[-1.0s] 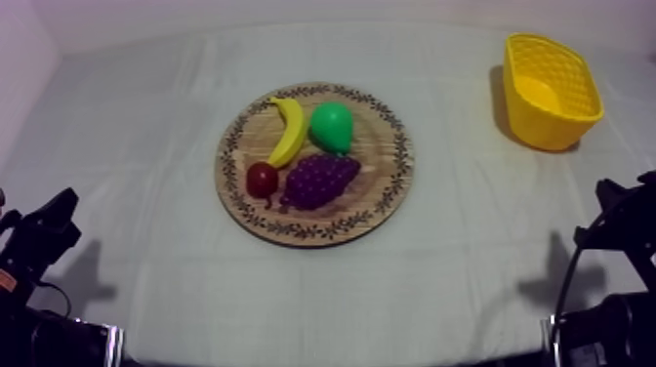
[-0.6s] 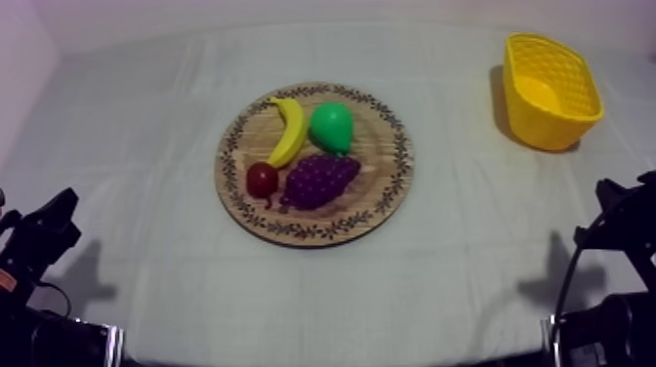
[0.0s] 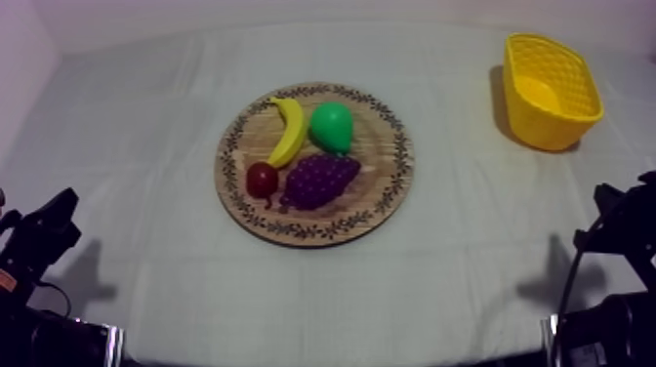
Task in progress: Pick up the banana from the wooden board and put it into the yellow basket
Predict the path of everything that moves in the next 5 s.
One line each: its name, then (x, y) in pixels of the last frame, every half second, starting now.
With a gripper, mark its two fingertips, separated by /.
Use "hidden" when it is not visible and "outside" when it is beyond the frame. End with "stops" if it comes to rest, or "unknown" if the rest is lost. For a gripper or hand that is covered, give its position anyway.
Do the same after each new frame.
robot's right gripper: (599, 189)/(600, 189) (604, 149)/(604, 149) (582, 40)/(582, 40) (472, 1)/(473, 1) (358, 26)/(359, 26) (331, 62)/(332, 62) (284, 75)/(333, 76) (255, 84)/(325, 86) (253, 105)/(314, 104) (256, 119)/(311, 117) (270, 123)/(308, 120)

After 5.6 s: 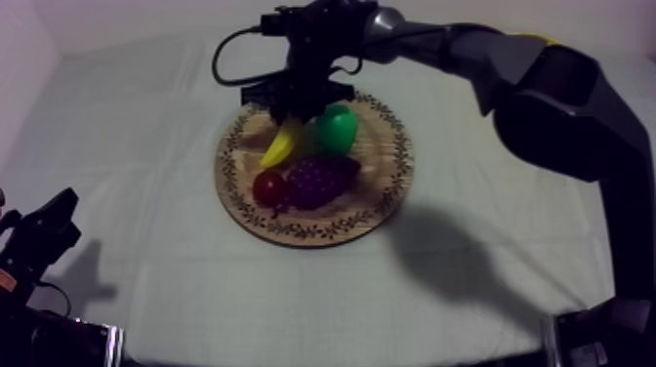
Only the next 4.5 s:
yellow banana: (284, 132) (335, 48) (445, 37) (523, 39) (556, 58) (555, 97) (552, 93) stops
red cherry: (270, 189) (253, 172) (259, 176) (260, 176) (254, 169) stops
robot's right gripper: (279, 121)/(301, 118) (332, 37)/(356, 38) (456, 5)/(477, 11) (529, 37)/(547, 44) (550, 54)/(567, 61) (550, 52)/(584, 66) (568, 39)/(600, 51) (584, 76)/(604, 78) (590, 158)/(592, 158) (586, 198)/(586, 198)

